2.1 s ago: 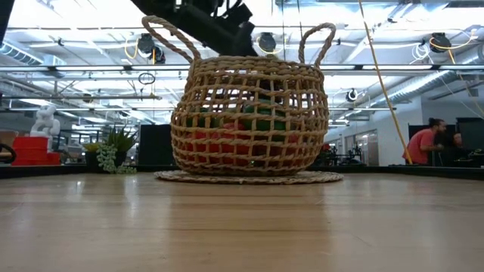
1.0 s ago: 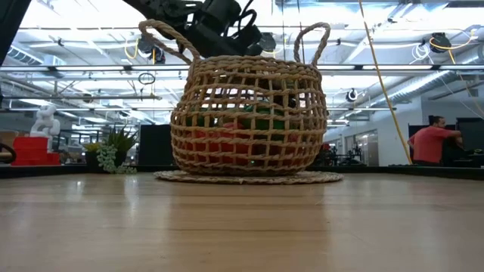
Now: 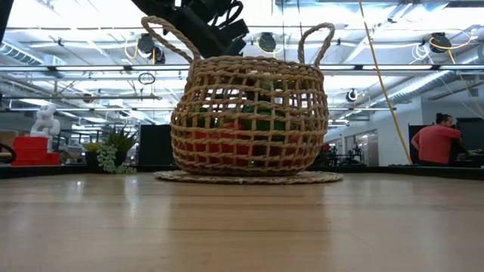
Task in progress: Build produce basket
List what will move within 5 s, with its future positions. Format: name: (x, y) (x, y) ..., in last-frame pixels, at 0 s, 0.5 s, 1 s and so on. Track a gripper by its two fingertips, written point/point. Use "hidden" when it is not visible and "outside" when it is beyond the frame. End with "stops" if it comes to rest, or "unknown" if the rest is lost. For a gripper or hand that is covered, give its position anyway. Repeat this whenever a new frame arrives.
purple grape bunch: (239, 95) (235, 99) (231, 103) stops
robot's left gripper: (253, 85)/(254, 84) (245, 75)/(250, 73) (230, 39)/(234, 34) (221, 35)/(223, 33) (191, 2)/(191, 1) (157, 9)/(156, 8) (158, 32)/(158, 31) (153, 20)/(153, 20) (129, 27)/(129, 27) (127, 46)/(127, 46) (126, 52)/(126, 52)
robot's right gripper: outside outside outside outside outside outside (372, 13)/(372, 13) (378, 24)/(378, 24) (389, 20)/(389, 20) (398, 24)/(398, 24) (407, 20)/(407, 20)

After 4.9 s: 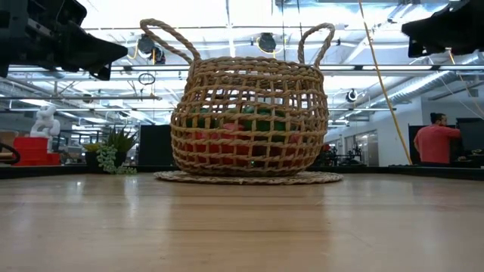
robot's left gripper: (126, 52)/(126, 52) (127, 48)/(127, 48) (128, 47)/(127, 47) (132, 41)/(132, 41) (134, 43)/(133, 42) (134, 44)/(133, 44) (125, 53)/(125, 53) (126, 66)/(126, 66) (118, 66)/(118, 66) (115, 67)/(114, 66) (116, 68)/(114, 67)
robot's right gripper: (402, 25)/(402, 25) (412, 27)/(412, 27) (415, 16)/(415, 16) (389, 43)/(389, 43) (396, 50)/(396, 50) (391, 57)/(391, 57) (387, 59)/(387, 59) stops

